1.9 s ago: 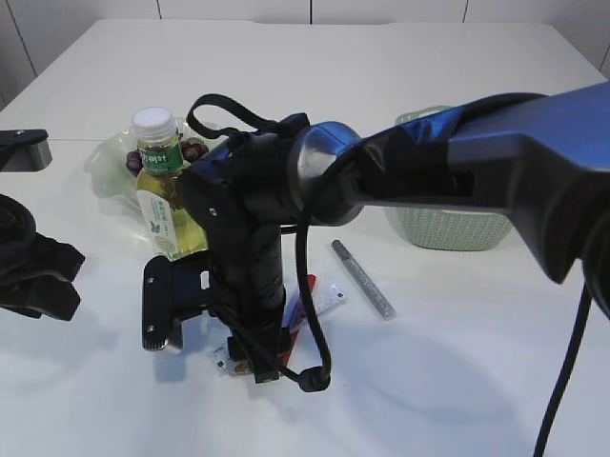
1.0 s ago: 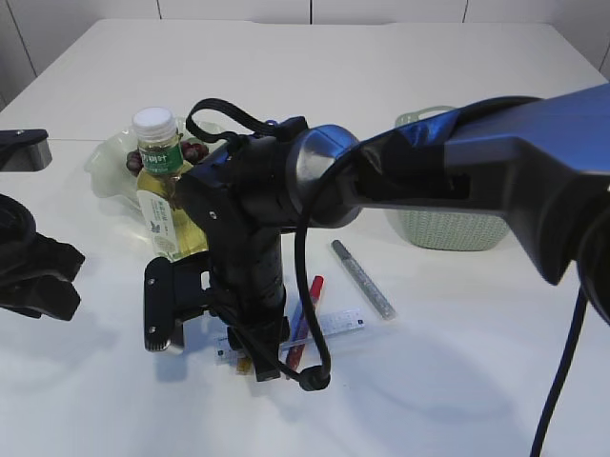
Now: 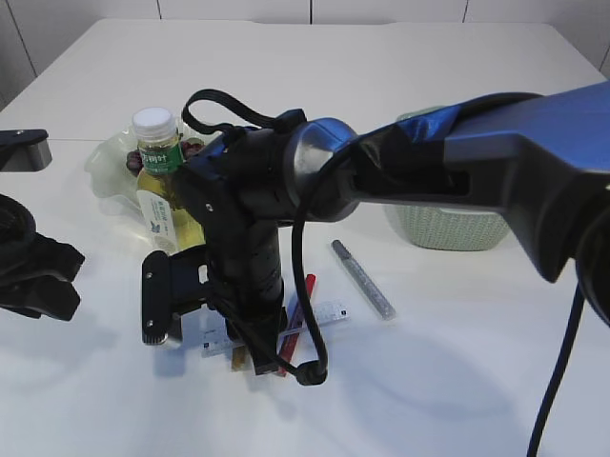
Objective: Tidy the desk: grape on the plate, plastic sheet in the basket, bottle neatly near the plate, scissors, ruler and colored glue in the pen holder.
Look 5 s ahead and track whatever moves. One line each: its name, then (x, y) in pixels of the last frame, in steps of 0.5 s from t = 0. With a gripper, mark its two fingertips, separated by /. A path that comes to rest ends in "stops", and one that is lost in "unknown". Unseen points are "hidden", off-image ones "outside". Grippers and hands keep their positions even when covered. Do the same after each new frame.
clear plastic ruler: (274, 328) (283, 329) (282, 329) (282, 329) (282, 329) (282, 329) (282, 326) (282, 321) (286, 224) (290, 108) (284, 60)
robot's left gripper: (48, 308)/(72, 310) (48, 308)/(72, 310) (48, 308)/(72, 310) (48, 308)/(72, 310) (48, 308)/(72, 310) (48, 308)/(72, 310) (48, 308)/(72, 310) (48, 308)/(72, 311) (45, 313)/(69, 315) (39, 323)/(64, 326) (29, 339)/(54, 342)
robot's right gripper: (259, 343)/(254, 322) (260, 349)/(253, 318) (265, 347)/(260, 306) (270, 340)/(266, 300) (263, 348)/(260, 307) (266, 355)/(262, 314) (265, 346)/(263, 321) (267, 334)/(265, 309) (274, 227)/(278, 206) (275, 78)/(284, 65) (272, 26)/(284, 18)

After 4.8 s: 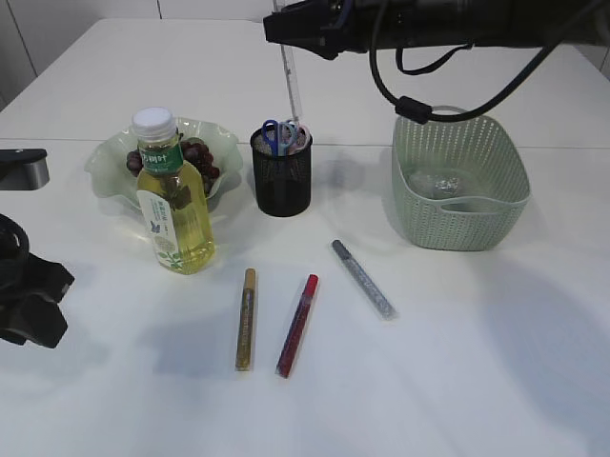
clear plastic ruler: (288, 57) (276, 65) (264, 74) (265, 109) (275, 147) (290, 161) stops
robot's left gripper: (33, 334)/(57, 337) (25, 346)/(49, 350) (22, 350)/(46, 354) (22, 350)/(46, 354) (22, 350)/(46, 354) (21, 350)/(45, 354) (21, 349)/(46, 353) (23, 348)/(47, 351) (30, 337)/(54, 340) (35, 325)/(59, 328) (34, 325)/(59, 328)
robot's right gripper: (273, 27)/(285, 18) (262, 35)/(273, 25) (258, 56)/(268, 47) (257, 68)/(266, 59) (255, 77)/(268, 66) (263, 24)/(281, 19) (330, 9)/(360, 11) (323, 86)/(360, 78) (329, 198)/(361, 187) (330, 242)/(359, 231) (337, 264)/(365, 252)

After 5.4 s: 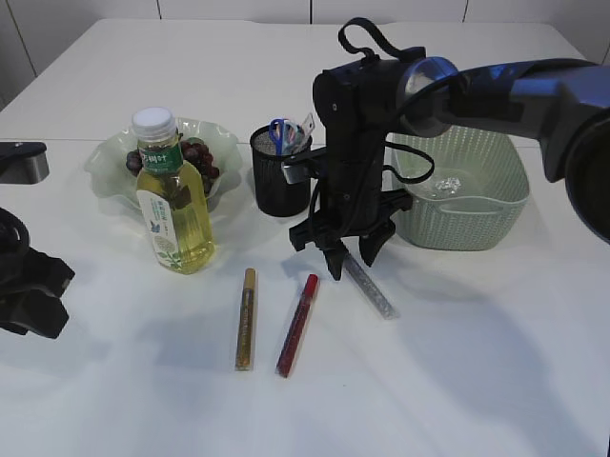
silver glitter glue pen: (363, 279) (363, 279) (363, 279) (360, 276) (350, 265) (339, 254) (299, 167) (264, 106) (244, 97) (265, 79) (277, 166)
robot's left gripper: (35, 325)/(59, 328) (37, 320)/(61, 323) (38, 319)/(62, 322) (39, 317)/(63, 320) (39, 317)/(63, 320) (39, 317)/(63, 320) (36, 322)/(60, 325) (34, 331)/(58, 334) (39, 340)/(64, 341) stops
robot's right gripper: (337, 271)/(365, 259) (337, 270)/(365, 259) (340, 272)/(367, 261) (342, 276)/(368, 264) (350, 274)/(360, 269) (344, 264)/(351, 261) (291, 143)/(298, 144) (256, 77)/(261, 77) (246, 87)/(251, 86) (264, 69)/(269, 67) (263, 92)/(274, 84)

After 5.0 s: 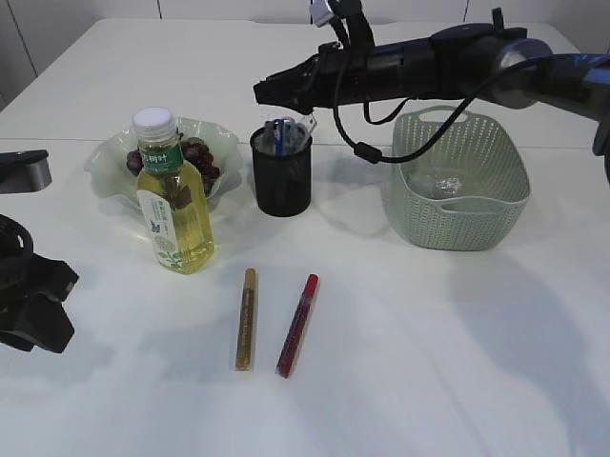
red glitter glue pen: (297, 326) (297, 326) (297, 326) (297, 326) (297, 326) (297, 326) (297, 326) (297, 323) (296, 317) (289, 295) (255, 165)
robot's left gripper: (39, 341)/(64, 342) (39, 342)/(63, 344) (39, 343)/(63, 344) (44, 333)/(68, 335) (45, 330)/(70, 332) (45, 330)/(70, 332) (45, 330)/(69, 332) (45, 330)/(70, 331) (47, 327)/(71, 328) stops
robot's right gripper: (263, 92)/(274, 84) (280, 81)/(295, 79) (305, 94)/(334, 90) (267, 210)/(302, 205) (288, 292)/(322, 290) (286, 304)/(319, 308) (287, 294)/(318, 299) (290, 308)/(321, 313) (299, 310)/(310, 312) (283, 282)/(294, 283) (240, 122)/(247, 129)

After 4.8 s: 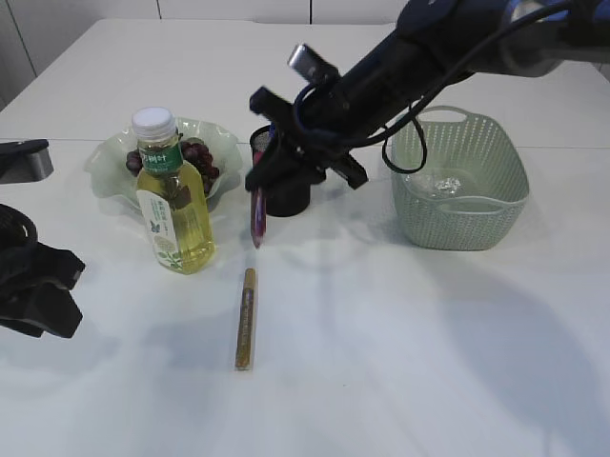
red glitter glue pen: (258, 198) (247, 95) (273, 57) (268, 74) (267, 101) (268, 137) (269, 161) hidden hidden hidden hidden
robot's left gripper: (49, 327)/(73, 328) (45, 334)/(69, 335) (42, 339)/(67, 341) (42, 342)/(66, 343) (40, 345)/(65, 346) (39, 346)/(64, 347) (37, 344)/(61, 345) (32, 339)/(56, 342) (37, 332)/(61, 335) (54, 341)/(78, 345) (53, 336)/(77, 341)
robot's right gripper: (252, 178)/(260, 184) (247, 73)/(253, 79) (269, 42)/(276, 42) (267, 54)/(274, 52) (261, 71)/(271, 67) (257, 70)/(271, 67) (298, 81)/(319, 79) (219, 201)/(251, 193) (212, 288)/(256, 280) (231, 301)/(272, 296) (232, 288)/(271, 289)

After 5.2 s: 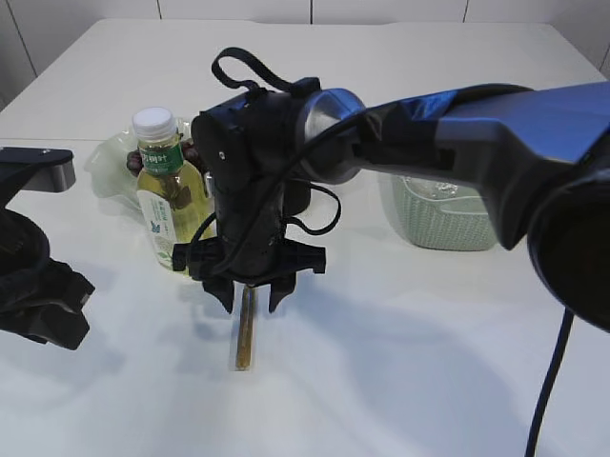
gold glitter glue pen: (246, 319) (246, 319) (245, 322) (244, 327) (262, 251) (285, 119) (288, 39) (274, 41) (271, 67) (269, 148) (268, 158)
robot's left gripper: (55, 334)/(78, 339) (55, 333)/(79, 338) (55, 333)/(79, 338) (55, 333)/(79, 338) (55, 333)/(79, 338) (60, 334)/(84, 339) (61, 335)/(85, 339) (65, 335)/(89, 339) (69, 329)/(93, 332) stops
robot's right gripper: (232, 300)/(271, 300) (232, 314)/(270, 314) (239, 317)/(265, 317) (242, 324)/(250, 323) (264, 258)/(272, 258) (293, 98)/(298, 101) (287, 15)/(291, 16) (273, 44)/(277, 43) (270, 60)/(276, 58) (265, 75)/(274, 69) (302, 64)/(316, 63)

